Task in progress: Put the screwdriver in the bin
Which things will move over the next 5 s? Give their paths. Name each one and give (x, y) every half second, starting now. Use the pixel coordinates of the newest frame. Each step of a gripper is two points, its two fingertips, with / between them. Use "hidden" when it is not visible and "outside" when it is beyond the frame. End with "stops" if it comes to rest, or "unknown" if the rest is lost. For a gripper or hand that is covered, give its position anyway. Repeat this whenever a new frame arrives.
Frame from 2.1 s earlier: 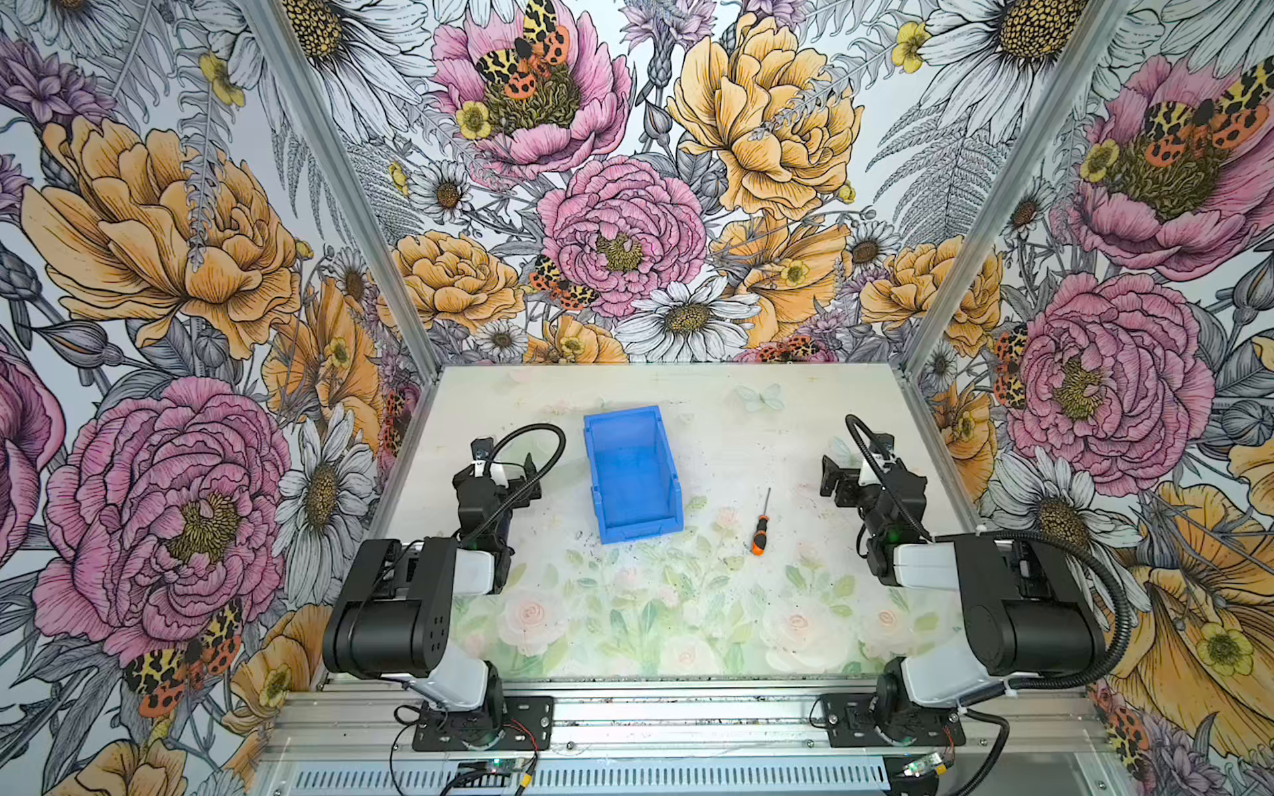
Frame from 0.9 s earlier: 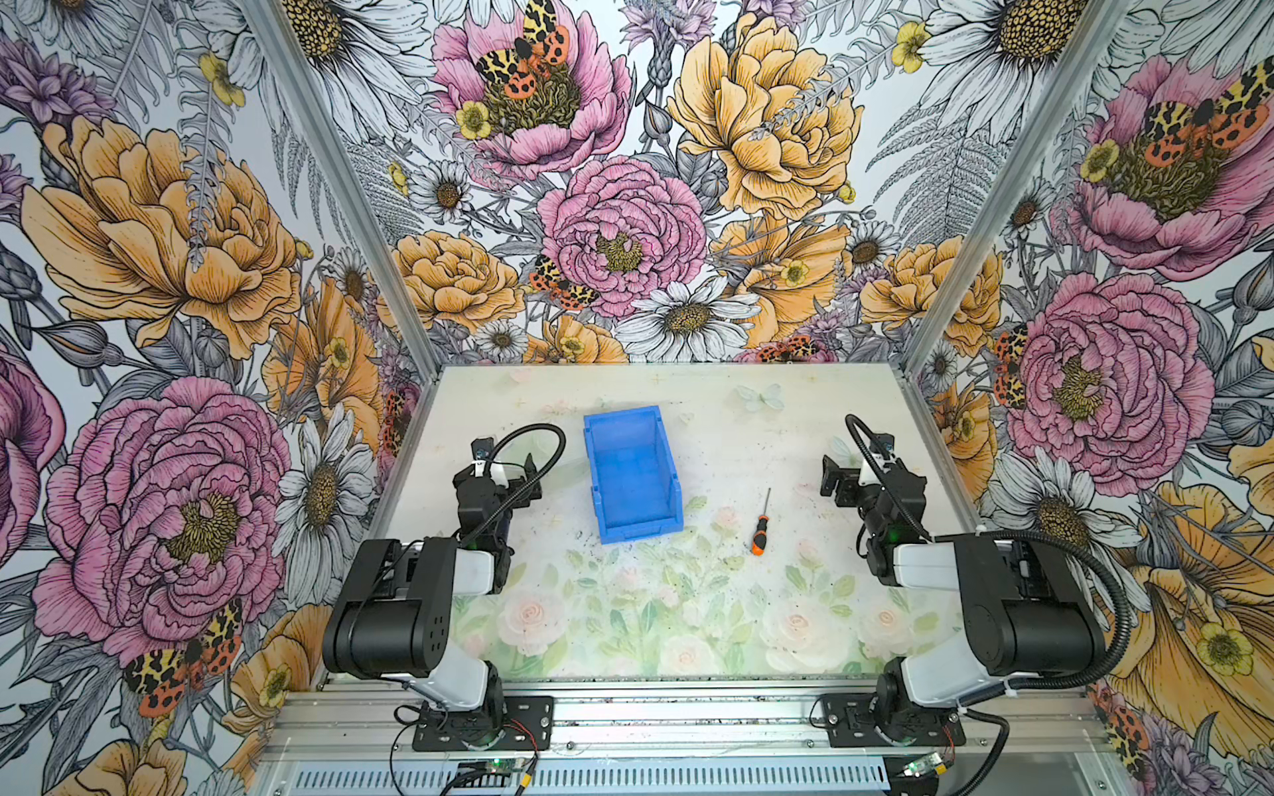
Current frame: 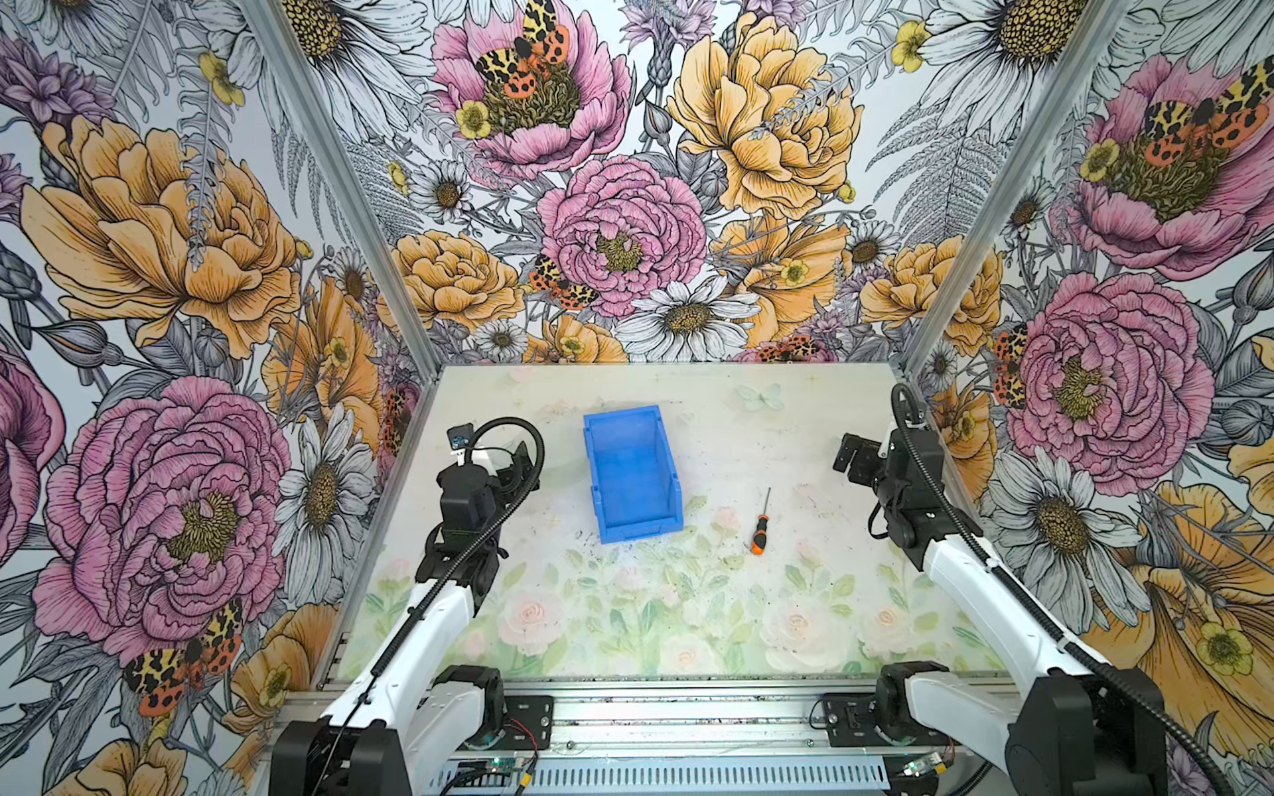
orange and black screwdriver: (760, 527) (760, 527) (760, 527) (760, 527) (760, 527) (760, 527) (760, 527) (761, 518) (762, 506) (723, 559) (747, 563)
left gripper: (523, 444)/(482, 446) (553, 468)/(516, 468) (597, 509)/(565, 506) (623, 543)/(597, 537) (635, 558)/(604, 550) (653, 577)/(617, 569) (654, 577)/(617, 570) (647, 574)/(611, 570) (640, 569)/(604, 567) (628, 562)/(592, 563) (615, 554)/(580, 559)
right gripper: (842, 438)/(876, 444) (806, 490)/(838, 496) (776, 514)/(806, 520) (745, 525)/(776, 529) (742, 532)/(773, 536) (749, 535)/(768, 537) (751, 535)/(768, 535) (753, 528)/(770, 527) (756, 518)/(772, 516) (703, 484)/(720, 482) (720, 536)/(749, 534)

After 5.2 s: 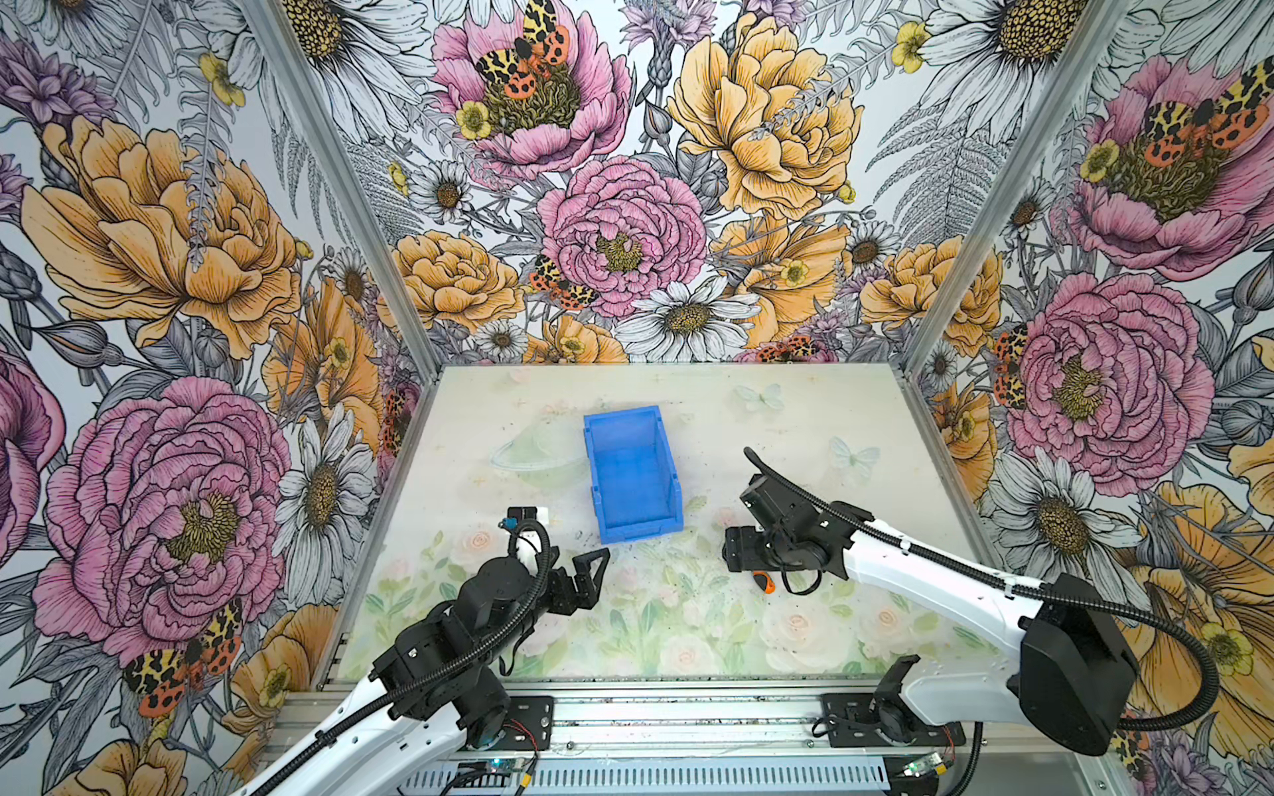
orange and black screwdriver: (758, 563) (778, 553) (776, 551) (776, 547) (759, 521) (697, 489) (648, 476) (619, 480) (615, 493) (617, 499) (629, 499)
left gripper: (609, 551)/(575, 557) (609, 551)/(576, 557) (612, 552)/(579, 557) (611, 552)/(579, 556) (606, 546)/(572, 552) (600, 539)/(567, 546) (597, 535)/(565, 543) (597, 533)/(565, 541) (594, 529)/(563, 537) (583, 521)/(553, 529) (539, 501)/(502, 509)
right gripper: (729, 559)/(762, 557) (748, 561)/(784, 557) (759, 562)/(784, 558) (769, 562)/(786, 558) (754, 539)/(770, 535) (693, 507)/(709, 503) (644, 492)/(660, 488) (615, 494)/(631, 490) (608, 492)/(636, 487) (627, 474)/(661, 470) (786, 458)/(820, 464)

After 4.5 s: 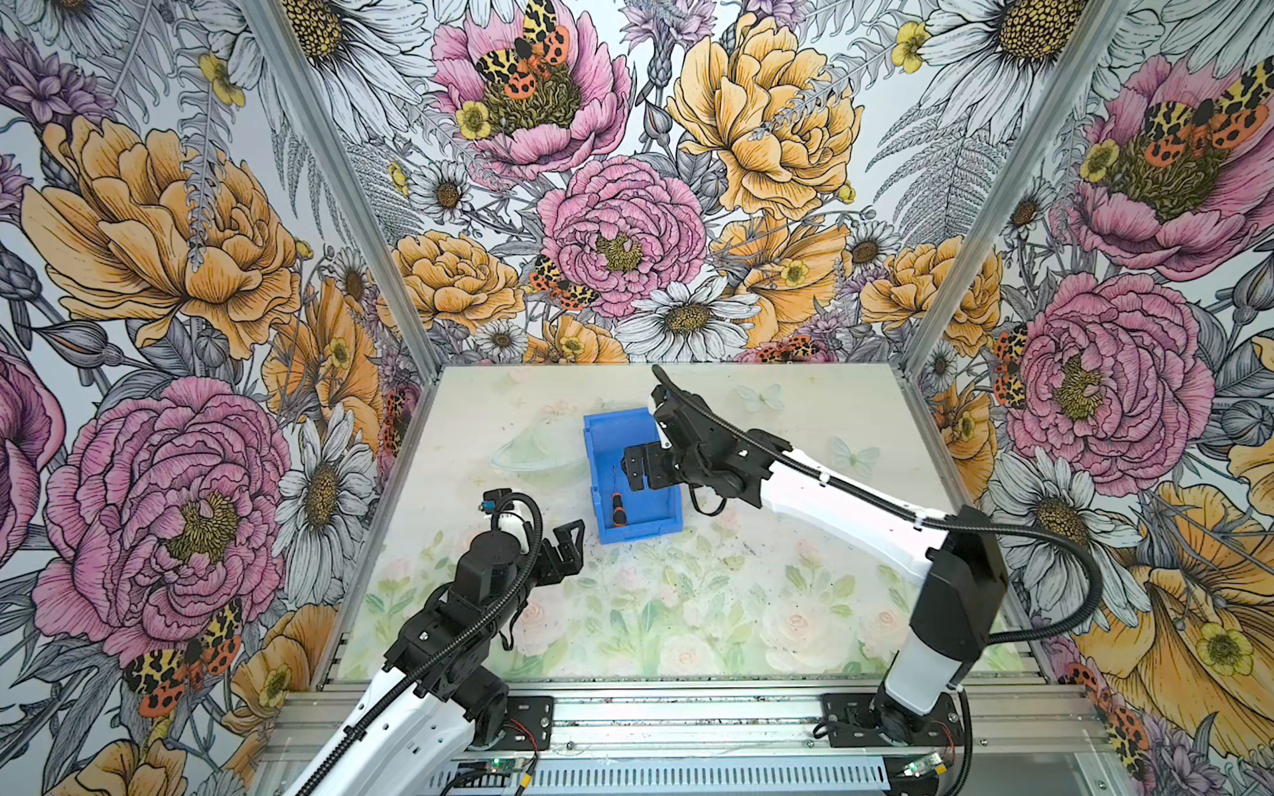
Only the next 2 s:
left gripper: (583, 521)/(553, 529) (539, 501)/(502, 509) (523, 494)/(478, 497) (532, 466)/(490, 466) (532, 460)/(490, 460)
right gripper: (627, 474)/(661, 470) (786, 458)/(820, 464) (828, 480)/(864, 484) (822, 466)/(856, 468) (824, 460)/(859, 462)

